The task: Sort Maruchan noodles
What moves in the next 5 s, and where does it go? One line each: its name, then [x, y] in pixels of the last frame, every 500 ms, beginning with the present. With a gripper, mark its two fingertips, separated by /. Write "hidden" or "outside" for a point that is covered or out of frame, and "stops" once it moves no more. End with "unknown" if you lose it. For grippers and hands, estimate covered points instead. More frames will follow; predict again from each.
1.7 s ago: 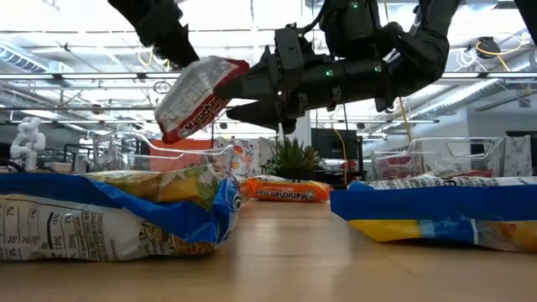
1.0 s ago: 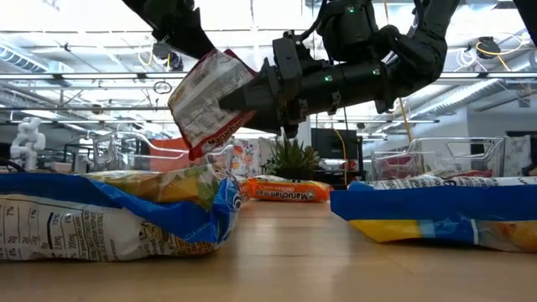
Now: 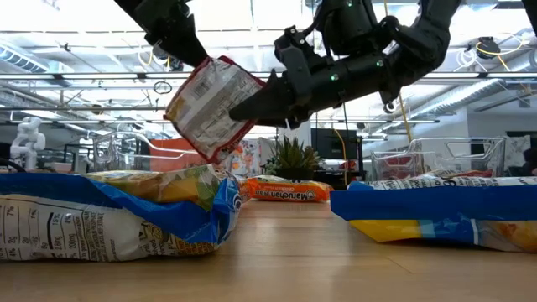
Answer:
red ramen packet: [215, 109] [263, 101] [323, 95] [383, 102] [408, 121] [418, 137] [421, 152] [424, 166] [420, 173] stops
robot's left gripper: [216, 73]/[216, 73] [215, 68]/[221, 66] [216, 72]/[222, 67] [217, 72]/[222, 66] [226, 94]/[231, 92] [227, 98]/[233, 97] [226, 97]/[232, 94] [226, 98]/[232, 93] [227, 100]/[232, 97] [241, 147]/[248, 149] [241, 168]/[248, 175]
robot's right gripper: [230, 127]/[234, 131] [268, 119]/[269, 120] [339, 107]/[341, 104] [392, 95]/[398, 89] [419, 124]/[425, 117] [425, 138]/[431, 131] [426, 143]/[435, 132] [419, 140]/[431, 132] [391, 89]/[400, 95] [380, 66]/[385, 75] [374, 74]/[379, 81]

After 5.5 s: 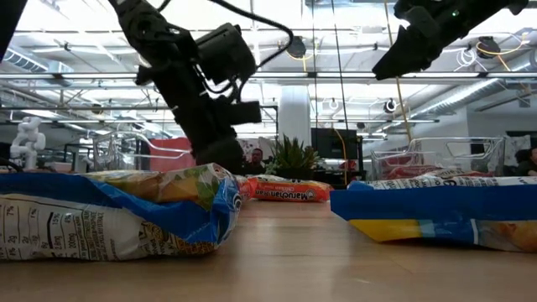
orange ramen packet: [288, 190] [295, 190] [296, 189] [287, 181] [268, 166] [239, 137] [195, 108] [191, 131] [185, 147] [181, 151] [174, 159]
robot's left gripper: [242, 185]/[246, 196] [250, 195]/[257, 205] [255, 197]/[256, 199] [250, 181]/[250, 182] [245, 143]/[246, 144] [224, 98]/[224, 99] [177, 85]/[178, 85] [174, 105]/[175, 105] [168, 124]/[169, 124] [160, 131]/[161, 132] [148, 122]/[158, 127]
robot's right gripper: [370, 78]/[375, 84] [373, 81]/[376, 85] [376, 84]/[379, 88] [378, 87]/[381, 90] [379, 89]/[382, 92] [380, 90]/[382, 93] [380, 90]/[383, 93] [380, 90]/[383, 93] [380, 90]/[383, 93] [380, 90]/[384, 94] [351, 51]/[351, 70]

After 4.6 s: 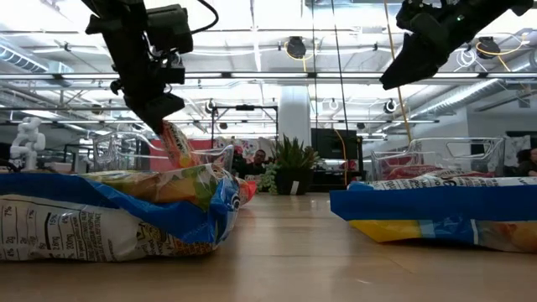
orange ramen packet: [180, 152] [173, 161] [165, 170] stops
blue ramen packet: [449, 212] [449, 212] [449, 212] [449, 212] [449, 212] [449, 212] [448, 212] [447, 212] [445, 205] [442, 186] [439, 168]
robot's left gripper: [159, 132]/[161, 133] [146, 116]/[157, 120] [151, 91]/[161, 89] [154, 79]/[161, 71] [167, 45]/[171, 29] [188, 18]/outside [199, 23]/[205, 8] [200, 27]/[206, 13] stops
robot's right gripper: [378, 87]/[382, 93] [346, 31]/[342, 58] [332, 16]/[321, 53] [346, 20]/[326, 64] [379, 61]/[358, 99] [379, 132]/[359, 155] [362, 168]/[324, 187] [350, 228]/[314, 217] [355, 235]/[325, 223] [352, 242]/[339, 237] [343, 181]/[343, 181]

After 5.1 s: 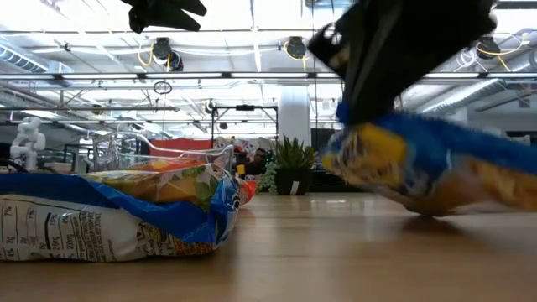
blue ramen packet: [439, 164] [466, 74] [488, 3] hidden hidden hidden hidden hidden hidden hidden hidden
robot's left gripper: [200, 28]/[206, 13] [199, 24]/[203, 8] [206, 6]/outside outside outside outside outside outside outside outside [175, 18]/outside
robot's right gripper: [344, 146]/[344, 146] outside outside outside outside outside outside outside outside outside outside

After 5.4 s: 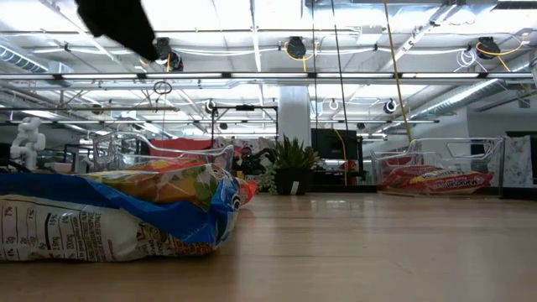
orange ramen packet: [196, 191] [196, 191] [196, 191] [202, 191] [212, 190] [224, 190] [237, 189] [226, 170] [202, 144] [201, 129] [192, 97]
robot's left gripper: [158, 58]/[153, 39] [121, 129]/[117, 123] [102, 165]/[101, 170] [96, 195]/[91, 205] [120, 194]/[123, 207] [148, 187]/[150, 198] [167, 188]/[167, 188] [174, 154]/[174, 154] [196, 106]/[196, 106] [198, 92]/[198, 92] [185, 58]/[185, 58]

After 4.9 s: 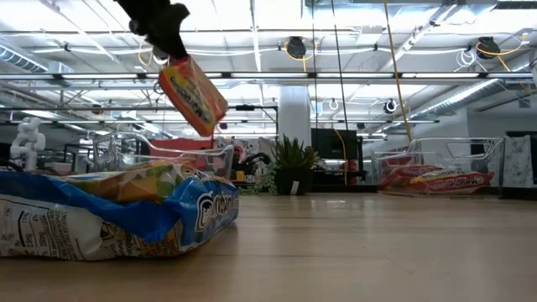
orange ramen packet: [193, 96] [188, 105] [182, 114] [174, 124] [164, 137] [153, 150] [147, 158] stops
blue ramen packet: [104, 212] [104, 212] [104, 212] [104, 212] [104, 212] [104, 212] [104, 212] [104, 212] [103, 213] [95, 217] [88, 221]
robot's left gripper: [189, 64]/[189, 64] [172, 50]/[172, 50] [173, 73]/[173, 73] [174, 95]/[174, 95] [148, 116]/[150, 117] [116, 134]/[121, 138] [99, 125]/[104, 129] [110, 109]/[115, 110] [123, 105]/[127, 105] [138, 94]/[141, 89] [140, 57]/[139, 46]
robot's right gripper: outside outside outside outside outside outside outside outside/[350, 2] [266, 20]/[260, 40] [236, 166]/[234, 165] [226, 247]/[215, 227]

